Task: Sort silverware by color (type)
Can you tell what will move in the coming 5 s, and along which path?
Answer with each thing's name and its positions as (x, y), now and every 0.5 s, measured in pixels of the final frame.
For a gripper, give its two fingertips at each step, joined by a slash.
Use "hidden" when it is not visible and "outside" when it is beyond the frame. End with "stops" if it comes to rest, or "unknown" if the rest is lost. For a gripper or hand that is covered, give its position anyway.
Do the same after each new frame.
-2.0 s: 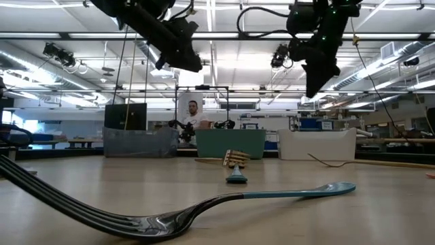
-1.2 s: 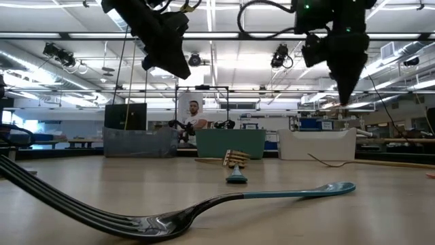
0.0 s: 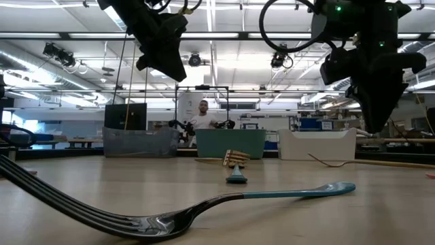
gold fork: (374, 163) (374, 163) (374, 163) (374, 163) (374, 163) (346, 136) (311, 102) (277, 69) (250, 40) (245, 44) (243, 58)
robot's left gripper: (181, 81)/(185, 78) (180, 81)/(184, 78) (180, 81)/(184, 78) (180, 81)/(184, 78) (180, 81)/(184, 78) (180, 81)/(184, 78) (180, 81)/(184, 78) (200, 65)/(206, 58) (218, 30)/(223, 20) (232, 33)/(236, 23) (233, 38)/(233, 37)
robot's right gripper: (377, 131)/(373, 132) (376, 146)/(372, 147) (365, 147)/(361, 147) (371, 169)/(367, 167) (371, 172)/(371, 171) (343, 150)/(343, 150) (298, 107)/(298, 107) (268, 70)/(268, 71) (245, 35)/(246, 36) (238, 39)/(238, 39) (238, 44)/(239, 45)

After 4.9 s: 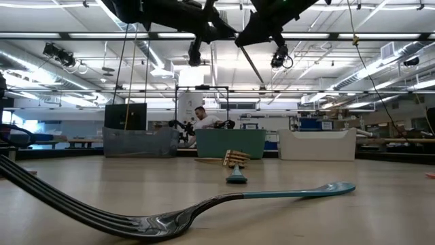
gold fork: (245, 52) (234, 83) (223, 113) (229, 118) (231, 120) hidden hidden hidden hidden hidden hidden
green plastic bin: (230, 144) (230, 144) (230, 144) (239, 144) stops
robot's left gripper: (233, 37)/(234, 36) (218, 55)/(219, 55) (220, 108)/(221, 107) (229, 111)/(231, 107) (230, 113)/(232, 106) (227, 121)/(230, 116) (221, 111)/(225, 108) (212, 113)/(216, 111) (206, 92)/(210, 90) (186, 59)/(189, 55) (183, 48)/(187, 44)
robot's right gripper: (238, 43)/(238, 44) (247, 44)/(251, 47) (252, 45)/(256, 47) (253, 46)/(256, 48) (258, 56)/(262, 58) (257, 55)/(261, 57) (254, 51)/(258, 53) (252, 48)/(256, 50) (276, 59)/(279, 62) (362, 78)/(364, 82) outside

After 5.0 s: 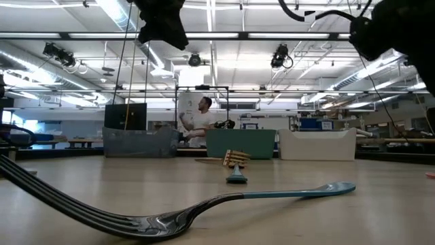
pink-handled fork: hidden hidden hidden hidden hidden (401, 80) (341, 99) (307, 91) (280, 81) (265, 71) (267, 71)
pink-handled utensil: (431, 176) (431, 176) (431, 176) (418, 174) (409, 174) stops
robot's left gripper: (183, 48)/(187, 44) (184, 39)/(186, 35) (184, 38)/(186, 32) (186, 36)/(189, 31) (188, 35)/(191, 30) (188, 44)/(191, 40) (188, 53)/(192, 50) (189, 54)/(192, 51) (185, 58)/(189, 56) (203, 52)/(209, 47) (217, 68)/(223, 63)
robot's right gripper: outside outside outside outside outside (406, 90)/(406, 91) (335, 100)/(335, 100) (304, 92)/(304, 92) (275, 80)/(275, 80) (259, 62)/(259, 63) (264, 67)/(264, 67)

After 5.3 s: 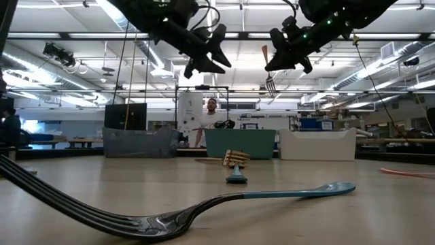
pink-handled fork: (268, 71) (258, 70) (241, 67) (237, 65) (233, 63) (231, 62) (230, 62) (229, 63) (219, 68) (173, 91) (143, 121)
robot's left gripper: (225, 72)/(230, 66) (224, 67)/(228, 61) (226, 64)/(230, 57) (232, 61)/(235, 54) (232, 61)/(236, 54) (233, 59)/(236, 52) (235, 54)/(237, 46) (236, 50)/(237, 49) (235, 51)/(235, 51) (186, 86)/(186, 86) (154, 119)/(155, 119)
robot's right gripper: (267, 70)/(267, 70) (255, 67)/(255, 67) (240, 65)/(240, 65) (236, 62)/(236, 63) (232, 60)/(232, 60) (231, 62)/(232, 62) (229, 60)/(230, 60) (229, 59)/(229, 59) (229, 58)/(231, 61) (239, 59)/(242, 63) (243, 63)/(247, 67)

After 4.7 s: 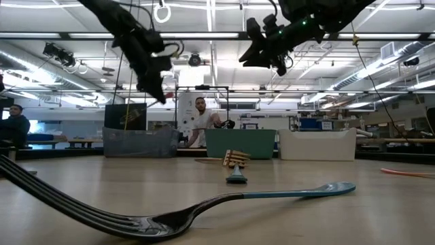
pink-handled fork: (148, 107) (140, 128) hidden hidden hidden hidden hidden hidden hidden hidden hidden
gold fork: (226, 159) (226, 159) (226, 159) (226, 159) (226, 159) (226, 159) (226, 159) (226, 159) (224, 155) (236, 127) (245, 121)
teal-handled fork: (237, 171) (237, 171) (237, 171) (237, 171) (237, 171) (237, 171) (236, 165) (235, 157) (235, 159) (235, 166) (235, 169)
robot's left gripper: (165, 104)/(165, 104) (153, 120)/(154, 120) (164, 106)/(166, 105) (156, 92)/(157, 89) (159, 84)/(160, 80) (186, 77)/(188, 72) (181, 86)/(183, 82) (179, 88)/(181, 84) (178, 88)/(180, 85) (185, 86)/(187, 82) (188, 85)/(190, 83)
robot's right gripper: (240, 61)/(244, 65) (244, 64)/(248, 67) (242, 61)/(245, 64) (249, 87)/(253, 91) (295, 105)/(301, 109) (233, 88)/(236, 93) (226, 135)/(230, 139) (231, 164)/(235, 167) (239, 158)/(239, 158) (248, 103)/(248, 103) (256, 133)/(256, 133)

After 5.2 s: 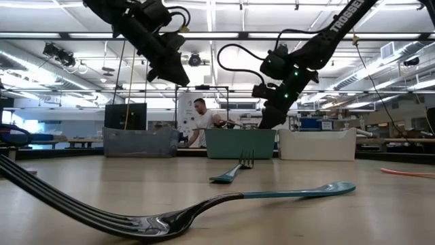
gold-handled utensil: (18, 174) (18, 174) (18, 174) (18, 174) (18, 174) (19, 174) (27, 177) stops
pink-handled fork: hidden hidden hidden hidden hidden hidden hidden (79, 84) (106, 97) (140, 114) (138, 136)
robot's left gripper: (186, 86)/(189, 83) (172, 97)/(175, 94) (119, 103)/(123, 101) (50, 96)/(56, 94) outside outside outside (61, 91)/(63, 91) (141, 90)/(142, 90) (149, 114)/(150, 114) (141, 120)/(144, 121)
robot's right gripper: (257, 134)/(257, 134) (267, 120)/(268, 117) (275, 80)/(278, 79) (288, 82)/(291, 83) (290, 70)/(292, 73) (297, 61)/(299, 65) (299, 56)/(301, 61) (292, 59)/(296, 63) (287, 75)/(291, 77) (289, 83)/(292, 84) (288, 86)/(292, 88)

